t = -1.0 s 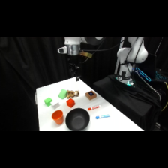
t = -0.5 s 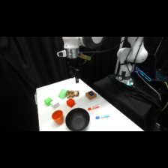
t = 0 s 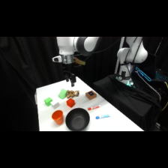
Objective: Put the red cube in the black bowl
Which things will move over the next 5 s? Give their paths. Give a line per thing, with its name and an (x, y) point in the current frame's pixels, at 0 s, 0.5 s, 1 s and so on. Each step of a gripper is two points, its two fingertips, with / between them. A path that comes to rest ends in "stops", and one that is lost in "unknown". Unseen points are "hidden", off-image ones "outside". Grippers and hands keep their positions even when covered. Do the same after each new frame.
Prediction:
red cube: (71, 103) (71, 103) (71, 103) (71, 103) (71, 103) (71, 103) (70, 103) (70, 103) (69, 102) (70, 95) (71, 93)
gripper: (68, 81)/(73, 86) (65, 85)/(70, 89) (64, 90)/(69, 95) (64, 94)/(69, 99) (65, 97)/(70, 102) (66, 99)/(72, 104) (68, 100)/(73, 105) (69, 102)/(72, 105) (68, 101)/(72, 103) (69, 94)/(72, 96) (70, 92)/(74, 95)

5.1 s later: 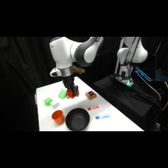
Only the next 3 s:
red cube: (72, 93) (75, 100) (76, 109) (77, 116) (77, 118) (78, 120) (78, 121)
gripper: (71, 93)/(75, 95) (74, 98)/(78, 101) (74, 107)/(79, 111) (75, 115)/(80, 119) (72, 115)/(81, 123) (74, 112)/(83, 120) (73, 100)/(83, 107)

